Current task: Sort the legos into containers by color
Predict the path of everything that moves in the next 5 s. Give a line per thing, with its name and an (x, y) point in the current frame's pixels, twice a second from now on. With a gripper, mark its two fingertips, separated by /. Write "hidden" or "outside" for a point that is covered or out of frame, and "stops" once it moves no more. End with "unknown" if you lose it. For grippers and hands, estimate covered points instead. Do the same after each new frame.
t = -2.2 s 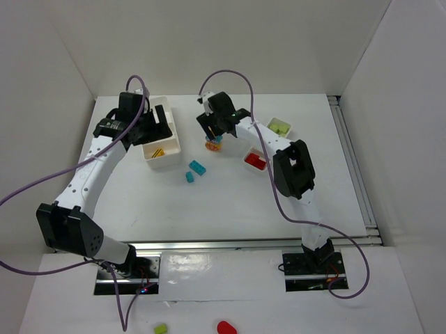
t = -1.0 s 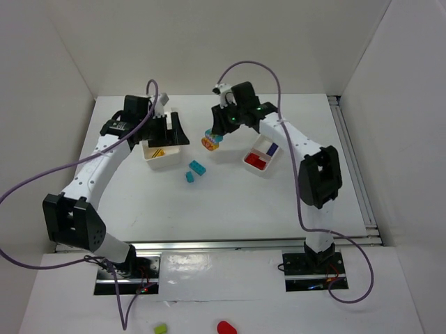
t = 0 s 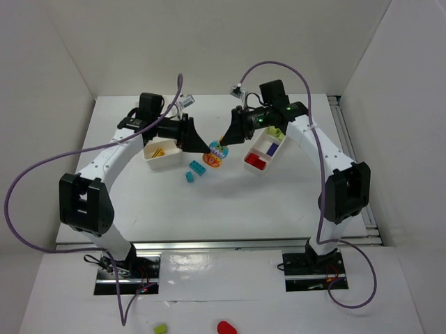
white three-compartment container: (158, 132) (158, 132) (158, 132) (158, 132) (158, 132) (158, 132) (158, 132) (158, 132) (163, 137) (186, 123) (190, 120)
rounded teal printed lego: (219, 149) (214, 154) (188, 148) (145, 134) (131, 132) (132, 132) (133, 131) (134, 130) (135, 129) (156, 123) (175, 114)
rounded orange printed lego: (212, 159) (207, 163) (184, 158) (146, 145) (134, 142) (135, 142) (136, 141) (136, 140) (138, 139) (157, 133) (175, 126)
yellow lego with black stripes: (157, 153) (157, 153) (157, 153) (157, 153) (157, 153) (157, 153) (157, 153) (157, 153) (176, 156) (193, 143) (196, 141)
small yellow lego piece: (222, 140) (218, 143) (218, 125) (201, 122) hidden (163, 152) (163, 153) (163, 153) (182, 155) (197, 144) (200, 141)
robot's left gripper: (205, 145)/(210, 151) (214, 150)/(215, 152) (193, 148)/(196, 149) (131, 130)/(138, 127) (124, 134)/(131, 130) (125, 133)/(131, 128) (125, 132)/(132, 128) (126, 132)/(132, 127) (128, 130)/(134, 126) (148, 126)/(154, 122) (173, 114)/(176, 111)
robot's right gripper: (220, 143)/(223, 140) (216, 147)/(218, 144) (223, 125)/(227, 123) (179, 135)/(185, 133) (166, 141)/(171, 138) (157, 147)/(170, 139) (176, 136)/(194, 131) (175, 151)/(187, 146) (195, 142)/(199, 142) (215, 129)/(233, 127) (190, 116)/(203, 110)

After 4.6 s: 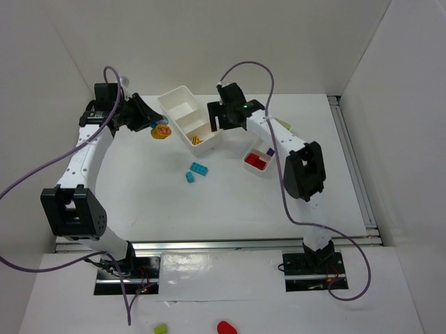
rounded teal printed lego: (160, 122) (178, 113) (180, 108) (179, 106) (180, 104) (183, 107) (177, 107) (177, 110) (182, 110) stops
rounded orange printed lego: (161, 131) (178, 124) (179, 121) (183, 124) (202, 125) (209, 119) (209, 128) (209, 132) stops
small teal lego brick: (190, 177) (190, 177) (190, 177) (190, 177) (190, 177) (190, 177) (190, 177) (190, 177) (190, 177) (190, 177) (182, 153)
robot's left gripper: (153, 122)/(159, 118) (176, 113)/(179, 110) (178, 108)/(180, 106) (178, 109)/(180, 107) (177, 102)/(181, 99) (179, 109)/(184, 106) (174, 107)/(182, 102) (169, 108)/(184, 99) (178, 149)/(196, 146) (179, 177)/(195, 172) (183, 175)/(187, 174)
robot's right gripper: (212, 128)/(230, 125) (188, 120)/(199, 114) (181, 124)/(188, 121) (180, 125)/(183, 124) (205, 125)/(211, 125) (208, 124)/(216, 123) (202, 130)/(214, 128) (204, 128)/(221, 125) (219, 134)/(239, 132) (226, 141)/(247, 139) (230, 140)/(252, 139)

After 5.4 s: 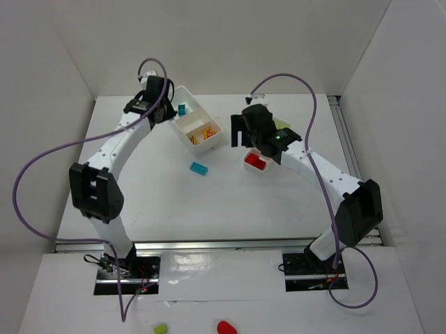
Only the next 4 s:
long teal lego brick: (199, 168) (199, 168) (199, 168) hidden hidden hidden hidden (175, 114) (172, 111)
robot's left gripper: (167, 115)/(171, 113) (167, 105)/(183, 98) (174, 135)/(195, 132) (183, 167)/(203, 173) (192, 166)/(210, 173) (193, 165)/(206, 170) (170, 96)/(186, 96) (167, 107)/(184, 104) (164, 91)/(184, 88)
robot's right gripper: (236, 137)/(257, 136) (244, 132)/(265, 132) (243, 137)/(264, 137) (244, 138)/(267, 138) (246, 138)/(269, 138) (247, 139)/(270, 139) (247, 139)/(269, 139) (247, 136)/(269, 137) (252, 132)/(276, 136)

